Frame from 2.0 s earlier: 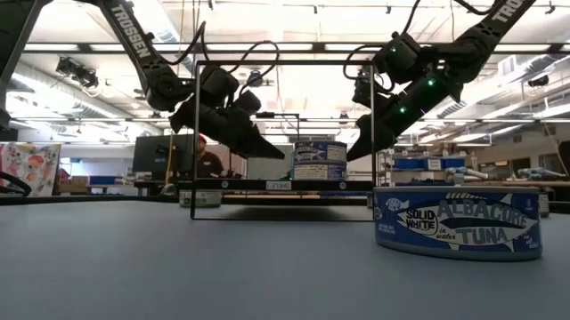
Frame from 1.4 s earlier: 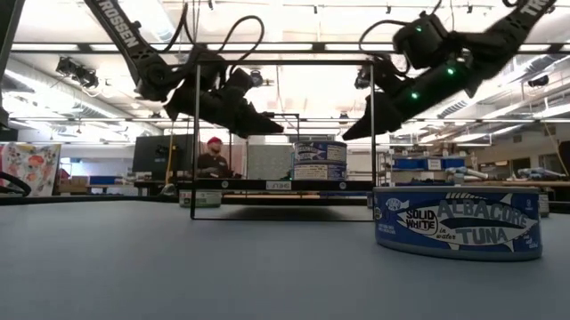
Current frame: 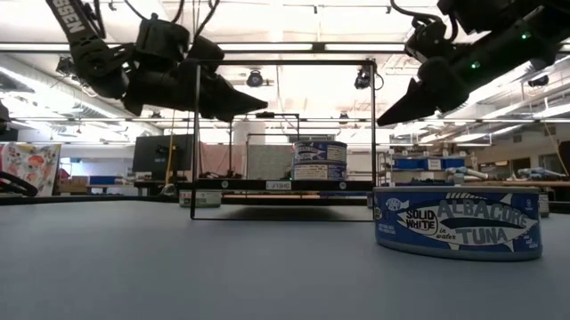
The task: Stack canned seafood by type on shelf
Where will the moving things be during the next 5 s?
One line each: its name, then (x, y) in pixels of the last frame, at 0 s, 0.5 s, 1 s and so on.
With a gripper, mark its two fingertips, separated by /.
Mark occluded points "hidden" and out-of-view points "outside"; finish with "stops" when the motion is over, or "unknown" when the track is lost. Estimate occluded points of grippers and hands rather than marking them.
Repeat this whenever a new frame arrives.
green-labeled seafood can: (525, 205) (525, 205) (525, 205) (525, 205) (525, 205) (525, 205) (541, 209) (558, 212) (563, 214) stops
robot's left gripper: (266, 104)/(266, 104) (232, 89)/(232, 89) (222, 86)/(222, 85) (220, 81)/(220, 81) (216, 62)/(216, 62) (214, 60)/(214, 60) (215, 60)/(214, 60) (214, 57)/(214, 57) (214, 57)/(214, 57) (211, 52)/(211, 52) (211, 52)/(211, 52)
robot's right gripper: (377, 122)/(377, 122) (390, 113)/(390, 113) (421, 115)/(421, 115) (498, 143)/(498, 143) (508, 160)/(508, 160) (535, 191)/(535, 191) (549, 196)/(550, 196) (552, 197)/(552, 198) (568, 175)/(564, 176) outside/(545, 195) (565, 200)/(541, 186)

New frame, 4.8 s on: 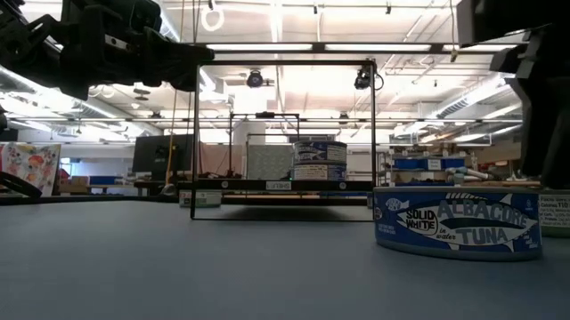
green-labeled seafood can: (565, 214) (565, 214) (527, 194) (484, 169) (457, 164) (461, 178) (471, 180) (474, 181) (481, 181) (493, 181) (500, 180)
robot's right gripper: (564, 192)/(539, 179) outside/(552, 207) (555, 202)/(554, 202) (490, 116)/(490, 116) (459, 129)/(459, 129) (456, 106)/(456, 106) (469, 134)/(469, 134) (482, 144)/(485, 150) (464, 120)/(474, 143) (451, 106)/(462, 126) (496, 134)/(506, 137)

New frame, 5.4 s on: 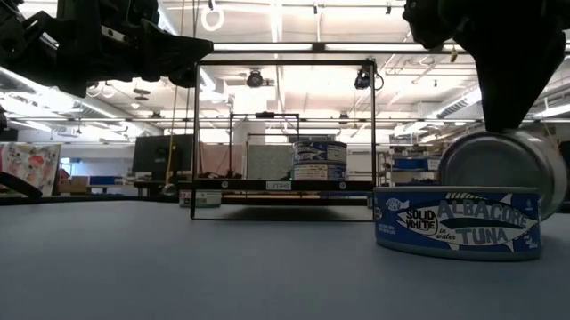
green-labeled seafood can: (502, 180) (501, 180) (499, 168) (497, 149) hidden hidden hidden hidden hidden hidden hidden
robot's left gripper: (210, 43)/(209, 43) (210, 43)/(209, 43) (210, 43)/(210, 43) (224, 28)/(224, 28) outside outside outside outside outside outside (265, 26)/(261, 6)
robot's right gripper: (500, 133)/(512, 135) (495, 137)/(508, 139) (501, 160)/(503, 161) (528, 71)/(507, 75) outside outside outside outside outside outside outside

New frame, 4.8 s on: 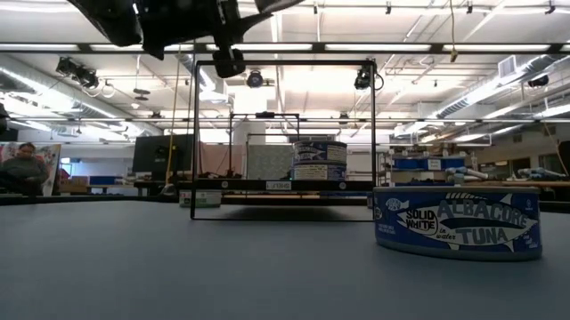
green-labeled seafood can: hidden hidden (252, 146) (251, 156) (251, 167) (252, 169) (256, 174) (260, 179) stops
robot's left gripper: (270, 6)/outside (250, 76)/(250, 60) (240, 133)/(243, 120) (239, 158)/(244, 147) (239, 168)/(245, 158) (240, 171)/(246, 160) (241, 173)/(251, 159) (242, 168)/(250, 158) (235, 173)/(236, 173) (237, 173)/(237, 173) (241, 172)/(241, 172)
robot's right gripper: outside outside outside (382, 10)/(383, 9) (382, 10)/(382, 10) (382, 11)/(382, 10) (382, 11)/(382, 10) (383, 12)/(383, 11) (385, 14)/(385, 13) stops

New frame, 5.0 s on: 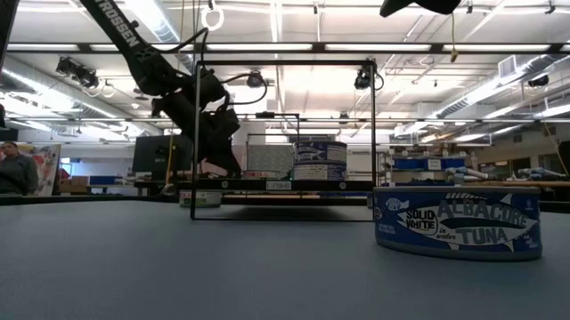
robot's left gripper: (241, 172)/(241, 172) (244, 169)/(244, 169) (245, 169)/(245, 169) (245, 172)/(245, 172) (249, 175)/(249, 175) (241, 140)/(241, 140) (226, 95)/(226, 95) (218, 73)/(218, 73) (215, 58)/(215, 58) (213, 53)/(213, 52) (207, 42)/(206, 41)
robot's right gripper: (384, 16)/(384, 16) (384, 17)/(384, 17) (384, 17)/(384, 17) (384, 17)/(384, 17) (384, 20)/(384, 19) (397, 34)/(397, 33) (428, 89)/(428, 89) (432, 146)/(430, 144) (434, 200)/(427, 190) (436, 198)/(436, 197) (476, 170)/(476, 170)

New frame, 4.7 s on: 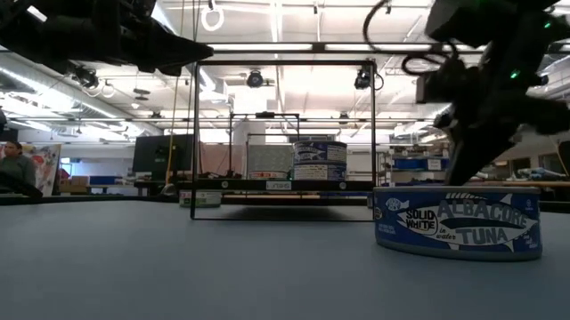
blue albacore tuna can: (458, 223) (458, 223) (458, 223) (458, 223) (458, 223) (458, 223) (462, 222) (486, 220) (510, 218) stops
teal yellowfin tuna can: hidden hidden (360, 144) (290, 142) (281, 155) (295, 192) (303, 213) stops
robot's left gripper: (211, 50)/(211, 49) (201, 35)/(200, 35) (172, 19)/(171, 19) (139, 69)/(128, 69) (175, 93)/(139, 98) (173, 93)/(134, 97) (173, 90)/(135, 91) (174, 88)/(136, 89) (173, 90)/(135, 90) (177, 93)/(154, 91) (160, 69)/(159, 68)
robot's right gripper: (451, 190)/(451, 190) (482, 136)/(481, 136) (369, 90)/(369, 90) (286, 82)/(286, 82) (280, 84)/(280, 84) (283, 128)/(283, 134) (442, 176)/(441, 177) (500, 201)/(499, 201) (431, 125)/(421, 128) (381, 93)/(372, 99) (351, 94)/(349, 95)

